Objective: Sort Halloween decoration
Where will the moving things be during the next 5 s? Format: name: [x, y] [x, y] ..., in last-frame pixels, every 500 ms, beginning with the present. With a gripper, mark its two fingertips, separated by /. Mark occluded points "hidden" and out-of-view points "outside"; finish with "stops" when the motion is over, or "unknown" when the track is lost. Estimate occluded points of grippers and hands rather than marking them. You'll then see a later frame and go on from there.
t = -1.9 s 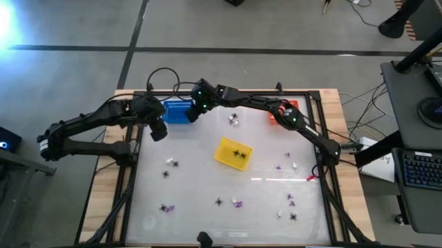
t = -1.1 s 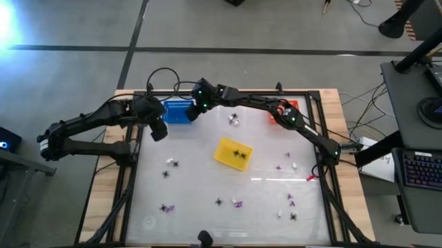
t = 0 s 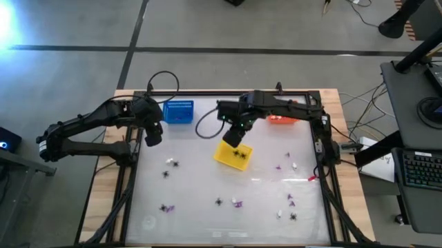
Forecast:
robot's left gripper: [158, 122]/[160, 127] [159, 124]/[161, 129] [167, 128]/[170, 133] [176, 133]/[179, 137] [182, 134]/[186, 137] [181, 143]/[184, 147] [177, 150]/[180, 154] [176, 151]/[179, 156] [179, 152]/[181, 157] [175, 159]/[177, 163] [173, 163]/[174, 168]
robot's right gripper: [238, 133]/[240, 130] [240, 145]/[243, 141] [241, 142]/[243, 137] [253, 128]/[255, 123] [265, 120]/[268, 115] [275, 125]/[277, 121] [278, 127]/[280, 123] [276, 127]/[279, 123] stops

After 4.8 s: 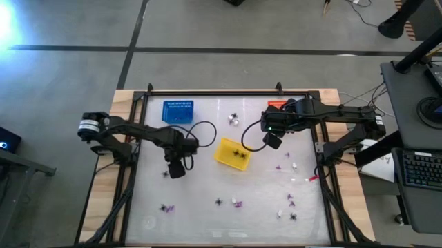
black toy spider: hidden hidden hidden hidden hidden [205, 152] [212, 149] [220, 147] [223, 147] [228, 153] [232, 158]
robot's left gripper: [174, 163]/[175, 168] [175, 164]/[177, 169] [176, 163]/[176, 165] [178, 163]/[178, 163] [189, 161]/[189, 161] [207, 157]/[207, 157] [213, 155]/[213, 155] [220, 152]/[220, 152] [222, 153]/[222, 153] [225, 153]/[224, 153] [217, 151]/[216, 154]

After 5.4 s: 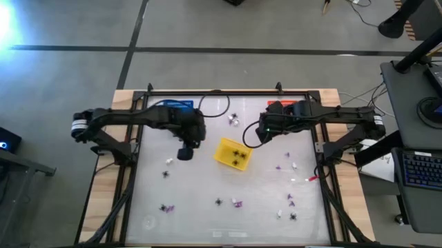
robot's left gripper: [198, 143]/[197, 147] [179, 135]/[178, 139] [169, 134]/[169, 138] [166, 139]/[166, 143] stops
robot's right gripper: [272, 128]/[276, 126] [279, 141]/[284, 139] [276, 150]/[281, 148] [277, 155]/[280, 151] [280, 164]/[283, 160] [278, 167]/[280, 163] [278, 169]/[281, 165] [279, 169]/[282, 166] [278, 167]/[278, 167] [266, 165]/[266, 165] [249, 148]/[250, 148]

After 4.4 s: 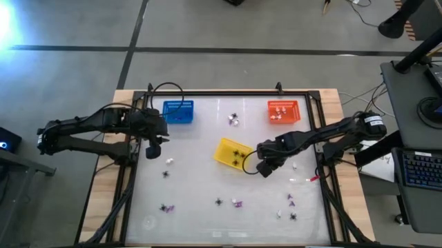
robot's left gripper: [169, 136]/[169, 140] [166, 137]/[167, 141] [166, 137]/[167, 140] [165, 132]/[165, 135] [163, 128]/[164, 131] [163, 127]/[164, 131] [162, 124]/[163, 128] stops
robot's right gripper: [269, 167]/[269, 167] [253, 152]/[253, 152] [229, 135]/[229, 135] [213, 124]/[213, 124] [199, 117]/[199, 117] [193, 112]/[193, 112] [189, 112]/[190, 112] [187, 112]/[187, 112] [186, 112]/[186, 112] stops

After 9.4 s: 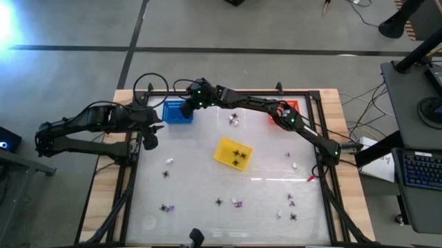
robot's right gripper: [182, 103]/[182, 103] [178, 105]/[179, 105] [180, 108]/[180, 108] [179, 117]/[179, 117] [184, 141]/[184, 141] [185, 163]/[185, 160] [210, 170]/[211, 164] [213, 183]/[212, 176] [212, 194]/[212, 187] [212, 201]/[214, 194] [218, 204]/[220, 198]

